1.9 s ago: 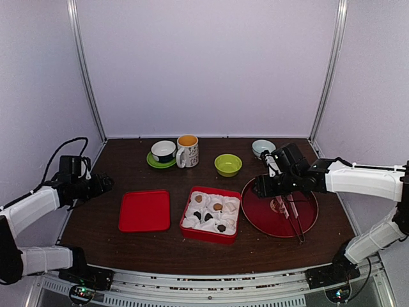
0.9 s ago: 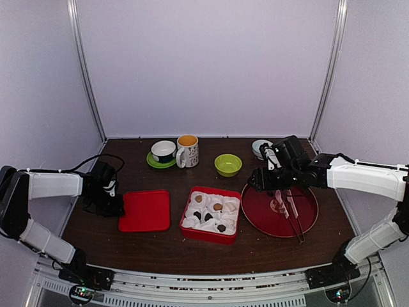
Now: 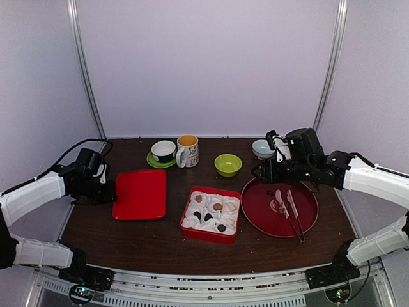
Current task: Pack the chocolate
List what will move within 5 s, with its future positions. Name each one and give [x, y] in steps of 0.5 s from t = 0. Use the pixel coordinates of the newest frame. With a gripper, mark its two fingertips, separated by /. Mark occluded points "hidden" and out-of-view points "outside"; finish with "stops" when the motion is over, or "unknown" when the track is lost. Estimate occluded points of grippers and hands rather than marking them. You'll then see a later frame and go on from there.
red square lid: [141, 194] [146, 189] [155, 189] [168, 194] [175, 196] [178, 196] [177, 198] [179, 204] [178, 204] [169, 189] [186, 170]
robot's left gripper: [116, 198]/[116, 198] [121, 184]/[121, 184] [131, 185]/[131, 185] [143, 188]/[143, 188] [149, 189]/[149, 189] [152, 190]/[152, 190] [151, 191]/[151, 191] [152, 181]/[160, 181] [130, 144]/[142, 146] [101, 121]/[118, 123] [97, 126]/[116, 127]
robot's right gripper: [252, 172]/[266, 170] [263, 139]/[286, 134] [235, 168]/[251, 138] [229, 198]/[234, 155] [212, 208]/[209, 178] [203, 202]/[200, 190] [201, 204]/[199, 200] [202, 211]/[200, 207] [206, 219]/[205, 216] [209, 203]/[210, 199] [217, 176]/[219, 173]

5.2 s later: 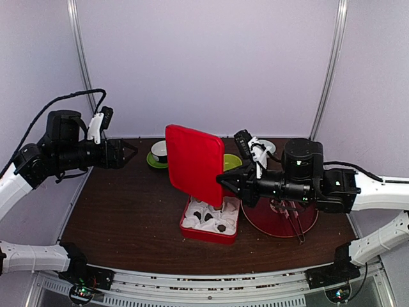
red square lid: [194, 165] [196, 175] [196, 191] [200, 201] [203, 201] [204, 201] [206, 202] [207, 202] [209, 202] [214, 202] [217, 203]
red box of chocolates: [211, 215] [211, 215] [211, 215] [211, 215] [212, 214] [213, 213] [213, 212] [214, 211] [215, 211] stops
robot's left gripper: [118, 148]/[137, 150] [133, 166]/[150, 168] [142, 177]/[159, 178] [157, 194]/[170, 194] [165, 199]/[177, 198] [169, 202]/[179, 201] [172, 205]/[180, 205] [178, 209]/[183, 208] [181, 207]/[184, 206] [188, 203]/[191, 202] [190, 201]/[193, 200]
robot's right gripper: [217, 178]/[219, 176] [214, 180]/[215, 180] [212, 192]/[213, 192] [218, 198]/[219, 199] [222, 197]/[223, 198] [227, 198]/[228, 199] [228, 199]/[228, 200] [228, 199]/[229, 200] [234, 199]/[235, 200] [241, 199]/[243, 200] [247, 201]/[250, 202]

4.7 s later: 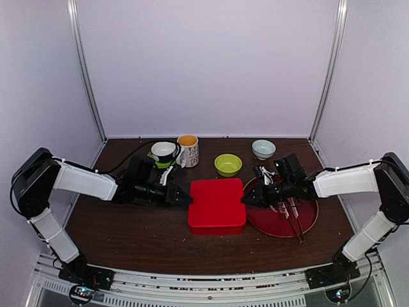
red square lid: [217, 203] [217, 204] [217, 204] [217, 205] [217, 205] [217, 205] [217, 205] [217, 205] [217, 205] [216, 206] [212, 211]
red box of chocolates: [217, 209] [217, 209] [217, 209] [217, 209] [217, 209] [217, 209] [217, 209] [217, 209] [217, 209] [216, 210] [212, 215]
robot's left gripper: [189, 202]/[192, 201] [190, 201]/[193, 200] [187, 201]/[192, 200] [178, 194]/[185, 194] [175, 206]/[189, 211] [171, 211]/[188, 218] [177, 216]/[194, 220] [182, 208]/[195, 208] [185, 206]/[198, 205] [184, 205]/[197, 205] [176, 200]/[189, 200]
robot's right gripper: [242, 200]/[245, 201] [248, 200]/[252, 202] [248, 197]/[255, 199] [259, 177]/[279, 180] [258, 177]/[276, 180] [248, 179]/[264, 180] [231, 174]/[246, 174] [227, 181]/[241, 180] [223, 182]/[236, 182] [219, 184]/[231, 183] [222, 193]/[233, 191]

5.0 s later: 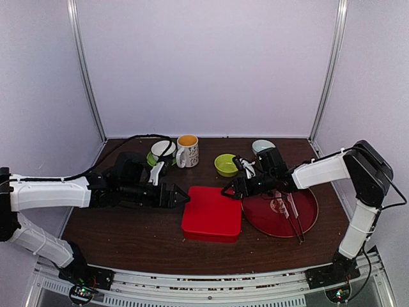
red square lid: [212, 210] [212, 212] [211, 212] [211, 212] [211, 212] [211, 212] [210, 212] [209, 212] [209, 212] [209, 213] [206, 217]
red box of chocolates: [212, 215] [212, 217] [211, 217] [211, 217] [211, 217] [211, 217] [210, 216] [209, 216] [209, 216] [209, 218] [206, 221]
robot's left gripper: [176, 200]/[189, 200] [172, 224]/[185, 224] [181, 241]/[192, 239] [192, 244]/[197, 244] [192, 239]/[196, 238] [189, 236]/[192, 235] [181, 231]/[185, 230] [174, 226]/[179, 225] [169, 231]/[175, 230] [172, 233]/[177, 232] [163, 232]/[168, 231]
robot's right gripper: [222, 192]/[233, 190] [222, 194]/[233, 192] [217, 191]/[228, 188] [216, 193]/[226, 190] [216, 195]/[226, 192] [217, 197]/[226, 193] [221, 202]/[231, 198] [224, 202]/[234, 199] [220, 197]/[231, 194] [221, 206]/[231, 203] [217, 222]/[228, 220]

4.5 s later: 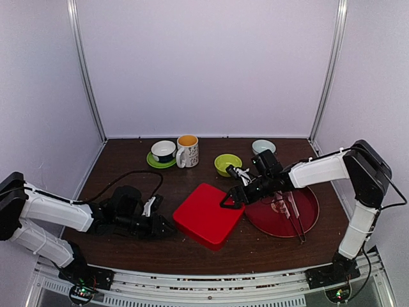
red square lid: [209, 213] [206, 217] [203, 221] [200, 224] [197, 226] stops
red box of chocolates: [209, 217] [206, 221] [203, 225] [201, 228] [198, 230] stops
robot's left gripper: [172, 233]/[177, 231] [164, 232]/[169, 230] [155, 236]/[162, 234] [155, 239]/[165, 235] [153, 237]/[162, 233] [156, 238]/[161, 236] [161, 235]/[164, 234] [164, 237]/[167, 235] [166, 237]/[167, 236] [166, 236]/[168, 235] [167, 233]/[168, 232]
robot's right gripper: [221, 205]/[231, 202] [217, 222]/[228, 220] [214, 216]/[226, 215] [216, 224]/[229, 225] [212, 230]/[223, 232] [215, 231]/[226, 233] [216, 232]/[226, 234] [216, 233]/[226, 235] [218, 237]/[226, 238] [221, 239]/[226, 241] [222, 240]/[224, 242]

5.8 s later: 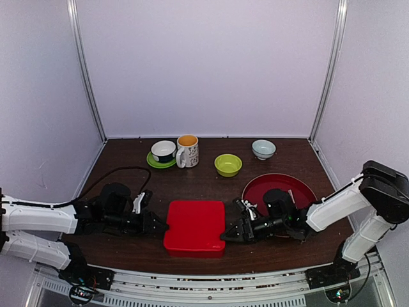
robot's left gripper: [162, 229]/[168, 227] [157, 216]/[164, 214] [157, 215]/[165, 213] [160, 213]/[168, 211] [168, 207]/[174, 206] [170, 210]/[175, 208] [172, 211]/[176, 209] [174, 208]/[178, 206] [177, 206]/[181, 205] [178, 206]/[182, 205] [168, 193]/[175, 193]
robot's right gripper: [221, 237]/[228, 239] [221, 222]/[230, 223] [222, 219]/[233, 221] [218, 210]/[229, 213] [217, 203]/[225, 207] [217, 199]/[223, 203] [217, 199]/[220, 203] [219, 199]/[220, 201] [222, 202]/[224, 206] [227, 206]/[229, 211] [226, 206]/[231, 213]

